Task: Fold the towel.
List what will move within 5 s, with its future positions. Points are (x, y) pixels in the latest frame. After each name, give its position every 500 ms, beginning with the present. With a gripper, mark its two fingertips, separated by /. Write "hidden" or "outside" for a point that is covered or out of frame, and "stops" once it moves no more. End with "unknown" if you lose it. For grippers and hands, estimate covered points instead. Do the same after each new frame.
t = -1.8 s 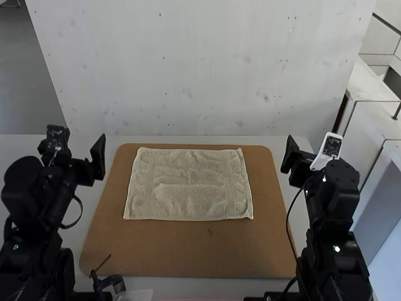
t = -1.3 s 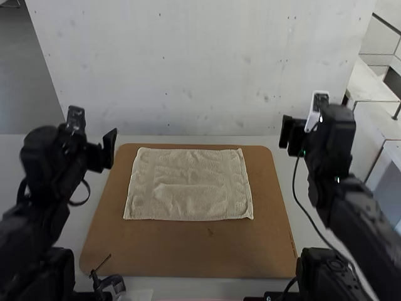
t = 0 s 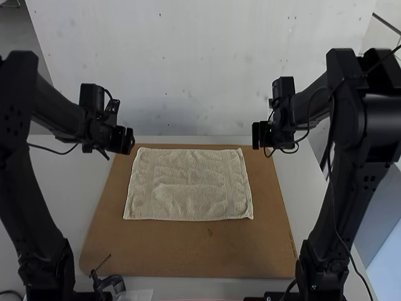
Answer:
left gripper: (133, 143)/(117, 140) (136, 150)/(121, 146) (138, 154)/(124, 150) (137, 153)/(123, 149) (135, 153)/(122, 150) (135, 154)/(122, 150) (136, 155)/(123, 151) (143, 156)/(129, 152) (148, 153)/(135, 149) (144, 156)/(133, 153) (144, 156)/(135, 153)
right gripper: (254, 145)/(269, 145) (246, 150)/(261, 149) (236, 153)/(252, 152) (231, 153)/(245, 150) (234, 152)/(243, 151) (236, 153)/(242, 151) (237, 153)/(241, 152) stops

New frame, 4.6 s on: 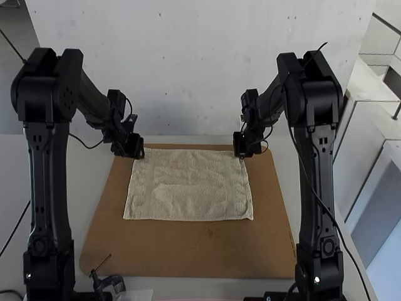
beige towel: (189, 184) (189, 184) (189, 184) (189, 184) (189, 184) (188, 183) (187, 180) (187, 181) (187, 186) (187, 192) (187, 200)
left gripper: (143, 157)/(133, 154) (145, 155)/(136, 153) (144, 154)/(138, 152) (142, 153)/(140, 152) (142, 154)/(139, 153) (140, 152)/(137, 152) (136, 149)/(133, 148) (131, 152)/(129, 151) (128, 159)/(125, 158) (127, 171)/(124, 170) (129, 187)/(126, 186)
right gripper: (237, 156)/(241, 155) (237, 156)/(241, 155) (237, 156)/(241, 155) (238, 156)/(241, 156) (238, 157)/(241, 157) (239, 150)/(242, 150) (241, 144)/(244, 143) (243, 148)/(246, 147) (249, 164)/(252, 163) (250, 178)/(254, 178) (248, 192)/(251, 191)

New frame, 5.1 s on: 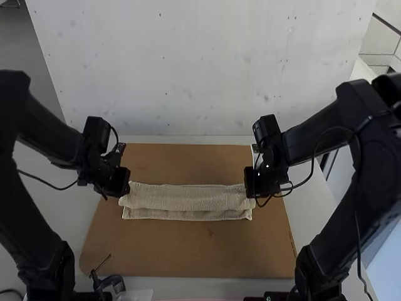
left gripper: (129, 191)/(127, 190) (130, 186)/(128, 186) (130, 183)/(128, 182) (135, 184)/(126, 182) (138, 175)/(123, 172) (138, 163)/(120, 159) (138, 161)/(120, 157) (136, 162)/(118, 159) stops

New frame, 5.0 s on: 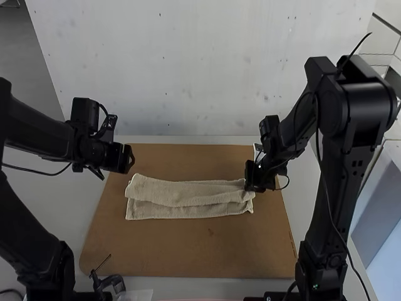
beige towel: (189, 198) (212, 194) (234, 191) (254, 186) (267, 184) (272, 184) (263, 182) (254, 180) (246, 179) (245, 181) (244, 181)
right gripper: (246, 189)/(249, 189) (268, 187)/(271, 188) (289, 185)/(293, 186) (306, 175)/(309, 175) (318, 171)/(321, 172) (320, 171)/(323, 172) (292, 165)/(295, 165) (264, 159)/(267, 159) (239, 157)/(242, 157) (229, 168)/(233, 168) (226, 166)/(230, 165)

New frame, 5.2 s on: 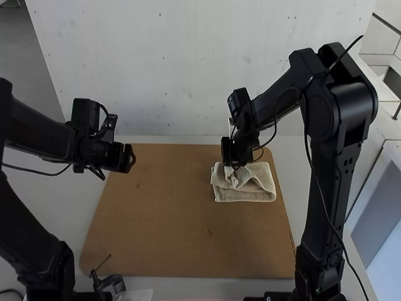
right gripper: (225, 165)/(229, 164) (215, 158)/(231, 158) (215, 150)/(230, 151) (222, 159)/(229, 158) (217, 166)/(223, 165) (212, 173)/(217, 172) (216, 158)/(221, 158) (224, 163)/(229, 163) (223, 169)/(227, 168) (219, 167)/(223, 167) (215, 165)/(219, 165)

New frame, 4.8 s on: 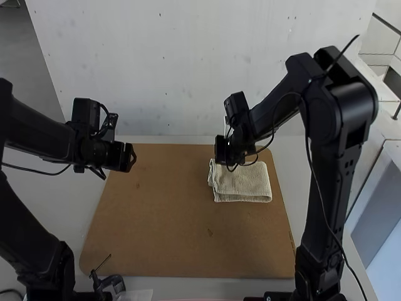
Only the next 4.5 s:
left gripper: (136, 161)/(118, 157) (136, 161)/(118, 157) (136, 161)/(118, 157) (130, 134)/(110, 132) (118, 130)/(89, 126) (118, 134)/(88, 126) (117, 138)/(87, 127) (116, 140)/(84, 127) (112, 139)/(78, 129) (110, 145)/(74, 136)
right gripper: (217, 162)/(221, 162) (212, 169)/(216, 169) (211, 150)/(221, 152) (272, 76)/(292, 85) (297, 82)/(322, 94) (290, 106)/(319, 116) (283, 130)/(316, 137) (279, 145)/(314, 151) (277, 148)/(313, 154) (276, 149)/(312, 156)

